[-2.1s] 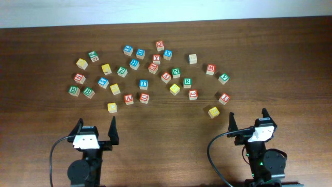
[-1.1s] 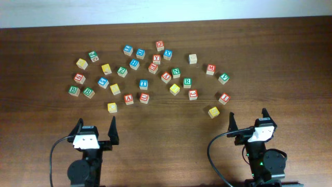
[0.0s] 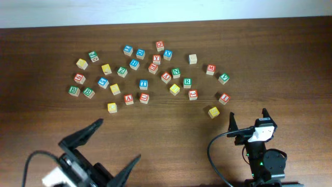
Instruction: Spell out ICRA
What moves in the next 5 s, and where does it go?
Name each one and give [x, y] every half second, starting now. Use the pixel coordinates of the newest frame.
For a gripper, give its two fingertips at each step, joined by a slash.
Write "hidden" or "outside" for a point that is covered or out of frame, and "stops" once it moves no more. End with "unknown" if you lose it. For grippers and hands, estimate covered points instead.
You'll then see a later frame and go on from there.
robot's left gripper: [101, 117]/[133, 148] [86, 112]/[118, 119] [94, 105]/[123, 105] [113, 99]/[140, 101] [118, 101]/[146, 103] [120, 103]/[147, 101] [124, 106]/[151, 103] [87, 109]/[112, 98] [59, 120]/[82, 102] [57, 122]/[79, 102] [57, 122]/[79, 102]
robot's right gripper: [232, 113]/[259, 111] [232, 113]/[259, 111] [232, 113]/[259, 111] [232, 113]/[259, 111] [232, 113]/[259, 111] [232, 113]/[259, 111] [232, 113]/[259, 111] [232, 113]/[259, 111] [216, 127]/[234, 109] [220, 87]/[243, 88] [214, 92]/[234, 105]

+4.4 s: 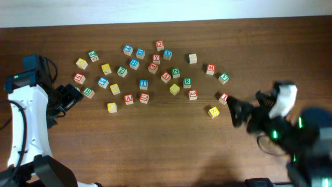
red letter I block: [224, 99] [224, 99] [224, 99] [224, 99] [220, 97] [215, 94] hidden hidden hidden [155, 120] [155, 120]
robot's right gripper: [228, 97]/[253, 94] [215, 89]/[235, 102] [217, 94]/[232, 104] [218, 96]/[229, 102] [219, 96]/[225, 100] [221, 95]/[226, 98] [165, 107]/[171, 107] [150, 120]/[156, 120] [146, 120]/[164, 119] [233, 78]/[258, 93] [278, 84]/[299, 106]

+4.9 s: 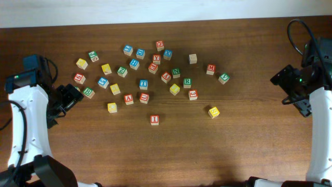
robot's left gripper: [57, 122]/[79, 102] [94, 125]/[116, 109] [108, 114]/[133, 106] [104, 105]/[129, 98] [95, 101]/[121, 95] [93, 107]/[118, 102] [105, 110]/[121, 107] [104, 111]/[118, 108] [108, 109]/[118, 107] stops

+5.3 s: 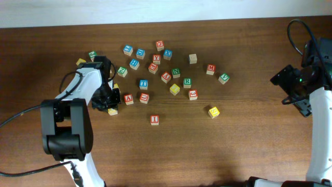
yellow letter C block: [113, 110] [138, 116] [163, 121] [167, 120] stops
robot's left gripper: [110, 110]/[115, 109] [131, 98]/[136, 97] [170, 119]/[174, 119] [164, 118]/[168, 118] [163, 118]/[169, 118] [162, 118]/[170, 118] [160, 103]/[170, 102] [103, 89]/[127, 80] [96, 95]/[119, 84] [92, 104]/[115, 93] [88, 96]/[111, 83]

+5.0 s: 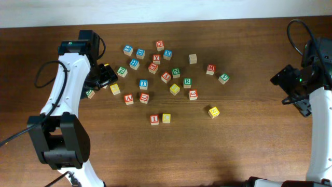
green letter R block: [187, 83] [187, 83] [187, 83] [187, 83] [187, 83] [187, 83] hidden hidden hidden [204, 89] [185, 115]
robot's right gripper: [278, 84]/[299, 106] [279, 84]/[300, 106] [281, 77]/[302, 99] [199, 62]/[221, 69] [178, 82]/[195, 81] [178, 80]/[195, 79] [182, 82]/[191, 82] [183, 82]/[190, 82] [185, 80]/[190, 80] [199, 87]/[204, 87] [176, 117]/[180, 117]

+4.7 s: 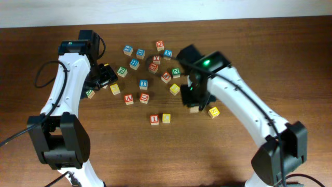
green letter R block: [194, 108] [179, 119] [178, 118] hidden hidden hidden hidden [178, 118] stops
robot's left gripper: [88, 95]/[111, 83] [88, 95]/[111, 83] [88, 95]/[111, 83] [88, 95]/[111, 83] [88, 95]/[111, 83] [88, 95]/[111, 83] [88, 95]/[111, 83] [88, 95]/[111, 83] [109, 104]/[132, 92] [110, 97]/[135, 91] [114, 102]/[137, 97]
robot's right gripper: [189, 106]/[194, 105] [176, 118]/[180, 118] [175, 116]/[181, 116] [174, 117]/[180, 117] [173, 117]/[180, 117] [172, 116]/[181, 115] [227, 83]/[255, 89] [295, 90]/[320, 108] stops

